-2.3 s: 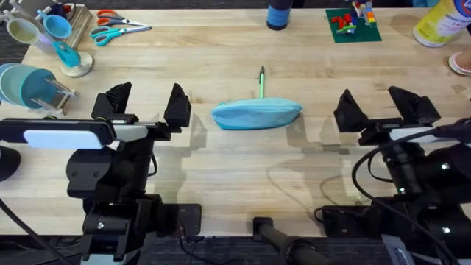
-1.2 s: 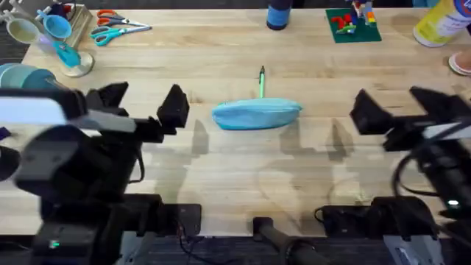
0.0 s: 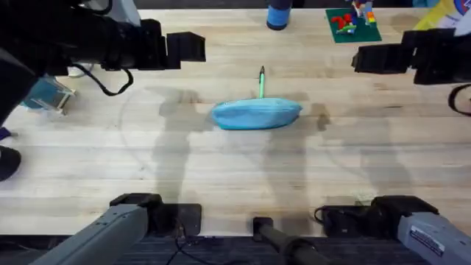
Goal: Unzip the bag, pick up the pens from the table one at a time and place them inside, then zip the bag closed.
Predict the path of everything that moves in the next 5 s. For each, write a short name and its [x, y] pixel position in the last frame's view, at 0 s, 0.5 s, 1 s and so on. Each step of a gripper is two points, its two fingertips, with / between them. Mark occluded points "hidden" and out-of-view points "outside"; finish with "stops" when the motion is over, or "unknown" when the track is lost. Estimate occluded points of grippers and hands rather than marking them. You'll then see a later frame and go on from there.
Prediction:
robot's left gripper: [160, 57]/[197, 55] [182, 54]/[211, 76] [182, 47]/[207, 79] [198, 72]/[202, 116] [200, 81]/[201, 118] [201, 82]/[201, 119] [207, 82]/[207, 117] [216, 86]/[216, 116] [227, 92]/[225, 120] [231, 96]/[229, 119] [231, 107]/[231, 107]

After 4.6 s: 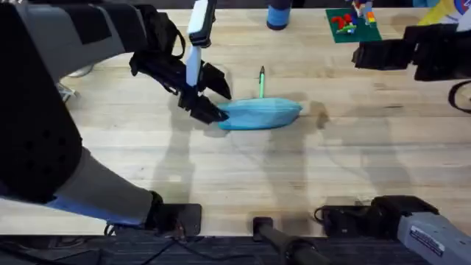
robot's right gripper: [358, 55]/[401, 54] [358, 55]/[401, 54] [362, 44]/[396, 65] [370, 33]/[387, 75] [374, 46]/[402, 79] [383, 68]/[433, 79] [349, 107]/[379, 80] [349, 103]/[371, 68] [338, 100]/[357, 68] [325, 106]/[335, 74] [315, 110]/[321, 78]

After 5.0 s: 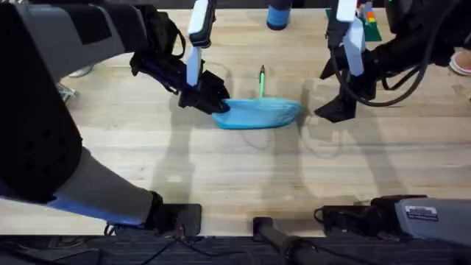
robot's right gripper: [315, 110]/[321, 78] [308, 112]/[305, 78] [304, 119]/[299, 89] [301, 123]/[297, 95] [300, 121]/[296, 100] [299, 115]/[297, 106] [298, 111]/[298, 110] [301, 106]/[301, 106] [307, 95]/[307, 95] [307, 96]/[307, 96] [287, 92]/[287, 92]

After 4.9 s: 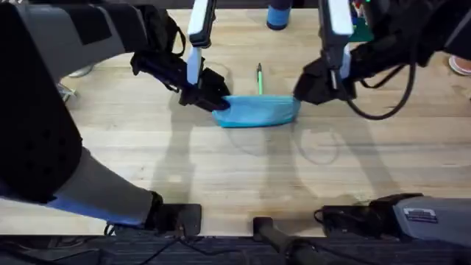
robot's right gripper: [294, 94]/[294, 94] [270, 91]/[270, 91] [268, 88]/[268, 88] [266, 95]/[270, 58] [265, 94]/[272, 58] [280, 76]/[300, 41] [299, 93]/[322, 61] [326, 96]/[357, 58] [340, 111]/[355, 63] [339, 113]/[352, 64] [331, 115]/[340, 70]

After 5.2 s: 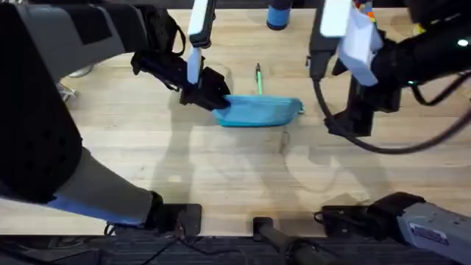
robot's right gripper: [325, 118]/[332, 75] [315, 117]/[321, 81] [305, 124]/[306, 94] [301, 126]/[300, 98] [300, 117]/[300, 104] [301, 111]/[301, 111] [301, 111]/[301, 111] [303, 95]/[303, 95] [305, 83]/[305, 83] [303, 83]/[303, 83] [287, 78]/[287, 78]

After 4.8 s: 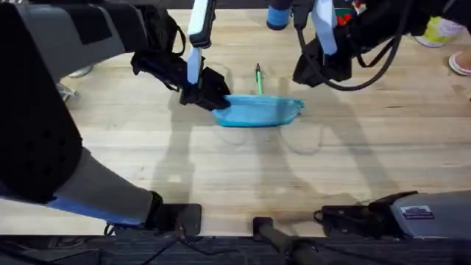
robot's right gripper: [293, 77]/[293, 77] [287, 78]/[287, 78] [286, 92]/[287, 63] [285, 95]/[287, 59] [283, 91]/[288, 56] [289, 61]/[313, 33] [295, 69]/[320, 43] [325, 63]/[352, 30] [346, 57]/[370, 17] [348, 49]/[369, 4] [365, 77]/[366, 41]

